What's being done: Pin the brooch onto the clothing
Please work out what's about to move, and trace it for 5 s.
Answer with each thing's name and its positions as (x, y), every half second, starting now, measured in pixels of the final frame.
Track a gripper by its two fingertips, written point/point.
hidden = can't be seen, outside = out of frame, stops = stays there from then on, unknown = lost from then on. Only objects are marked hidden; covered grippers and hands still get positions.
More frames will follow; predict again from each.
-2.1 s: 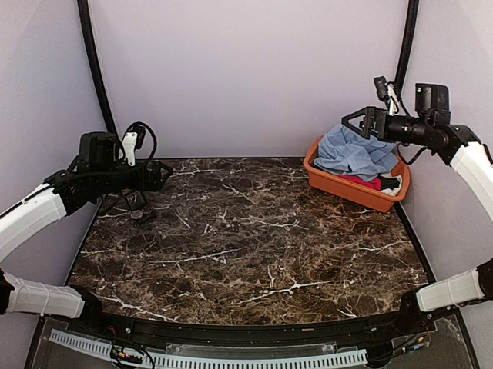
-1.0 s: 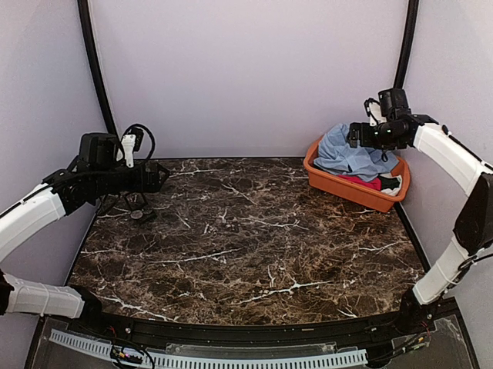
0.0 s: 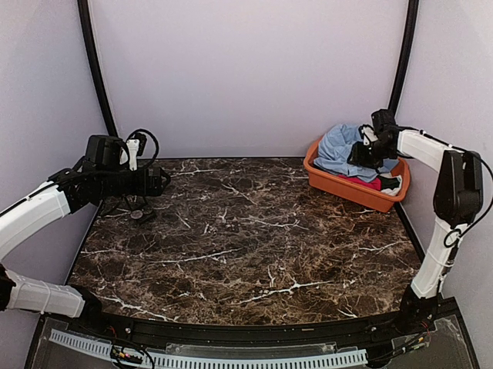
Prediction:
light blue shirt: (355, 152) (347, 139) (303, 171) (299, 219) (299, 218) (299, 218) (299, 218) (297, 216) (286, 209) (275, 240) (286, 265)
robot's left gripper: (142, 177)/(170, 178) (143, 178)/(170, 179) (137, 171)/(165, 172) (142, 172)/(169, 173) (152, 177)/(177, 179) (152, 178)/(177, 180) (152, 178)/(177, 180) (153, 179)/(178, 181) (139, 174)/(167, 175) (146, 166)/(172, 168) (195, 166)/(217, 171)
robot's right gripper: (348, 161)/(360, 163) (340, 117)/(341, 117) (277, 146)/(278, 146) (256, 209)/(265, 180) (316, 144)/(345, 136) (326, 162)/(348, 162) (326, 158)/(341, 159) (326, 161)/(328, 161) (257, 148)/(257, 147) (330, 152)/(330, 152) (351, 195)/(351, 194)

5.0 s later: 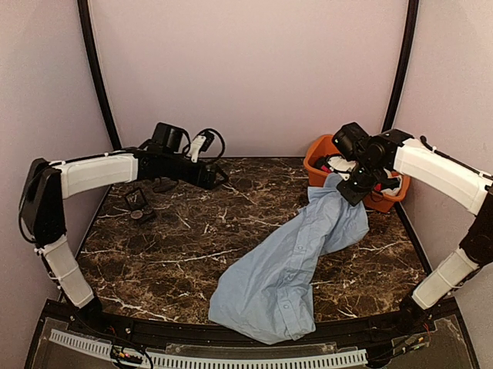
light blue shirt: (287, 267) (288, 266) (288, 266) (291, 258) (294, 249) (284, 201) (279, 223) (280, 224) (280, 225) (280, 226) (276, 207)
robot's left gripper: (206, 173)/(227, 179) (249, 224)/(264, 231) (266, 235)/(277, 235) (283, 236)/(284, 236) (266, 157)/(267, 157) (196, 122)/(196, 122) (205, 146)/(217, 151) (249, 141)/(255, 151) (261, 172)/(265, 180) (260, 187)/(260, 189) (251, 178)/(251, 179)
robot's right gripper: (351, 194)/(352, 193) (355, 191)/(355, 190) (355, 191)/(356, 190) (357, 189)/(358, 189) (340, 158)/(341, 157) (274, 110)/(274, 110) (329, 213)/(329, 212) (331, 219)/(331, 219) (328, 223)/(329, 223) (332, 219)/(332, 218) (334, 198)/(335, 197)

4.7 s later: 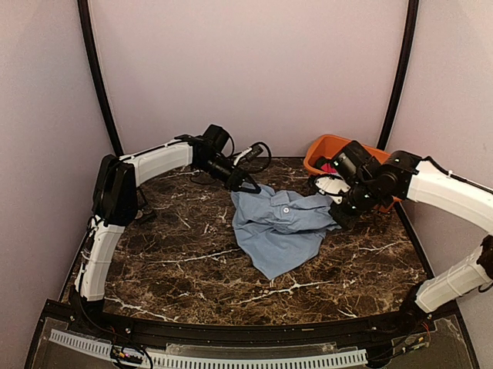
light blue shirt: (280, 226) (273, 196) (262, 161) (251, 163) (241, 180) (251, 183) (267, 190) (266, 228) (259, 240) stops
robot's left gripper: (258, 191)/(258, 191) (245, 144)/(245, 144) (211, 92)/(211, 92) (185, 61)/(186, 61) (188, 47)/(190, 48) (148, 29)/(150, 30) (192, 86)/(194, 86) (203, 139)/(203, 139) (201, 155)/(201, 155) (177, 147)/(200, 160) (170, 126)/(201, 134)
robot's right gripper: (334, 215)/(335, 214) (329, 179)/(329, 179) (319, 111)/(320, 111) (328, 60)/(329, 60) (293, 39)/(295, 38) (354, 12)/(356, 12) (345, 57)/(346, 57) (306, 141)/(307, 141) (291, 159)/(294, 157) (294, 155)/(315, 145) (292, 163)/(316, 150)

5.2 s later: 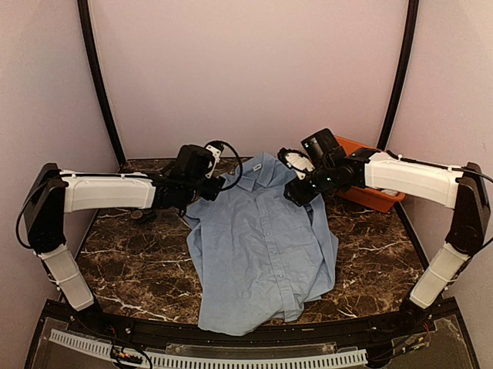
robot's left gripper: (193, 166)/(217, 179) (197, 199)/(215, 213) (189, 191)/(208, 205) (142, 152)/(173, 159) (121, 177)/(150, 174) (127, 192)/(151, 186) (132, 200)/(155, 196) (136, 203)/(158, 201) (137, 206)/(158, 204) stops
robot's right gripper: (286, 195)/(300, 184) (323, 202)/(333, 196) (334, 195)/(347, 188) (285, 171)/(308, 156) (212, 149)/(233, 145) (210, 171)/(226, 175) (225, 152)/(243, 152) (221, 163)/(240, 161) (221, 164)/(240, 162) stops

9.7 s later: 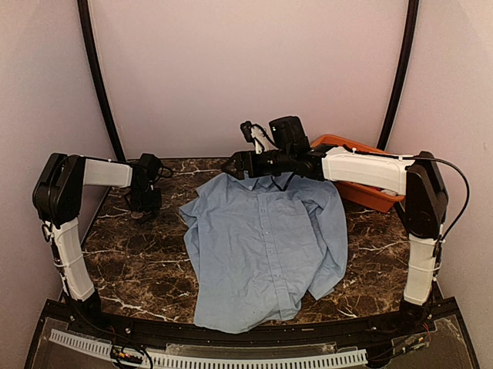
round brooch: (146, 211) (146, 211) (146, 211) (146, 210) (146, 207) (147, 201) (176, 200) (199, 211) (199, 211) hidden hidden
robot's left gripper: (145, 208)/(155, 207) (146, 207)/(152, 206) (146, 205)/(150, 205) (144, 204)/(147, 204) (144, 203)/(146, 203) (145, 195)/(147, 194) (180, 179)/(183, 177) (202, 182)/(205, 180) (195, 199)/(215, 202) (185, 209)/(208, 216) (190, 209)/(211, 217)
robot's right gripper: (222, 169)/(242, 166) (222, 169)/(242, 166) (223, 170)/(242, 167) (223, 170)/(242, 167) (222, 170)/(242, 167) (221, 171)/(243, 168) (246, 190)/(262, 185) (254, 203)/(267, 197) (250, 200)/(266, 192) (252, 197)/(268, 189) (253, 201)/(269, 193)

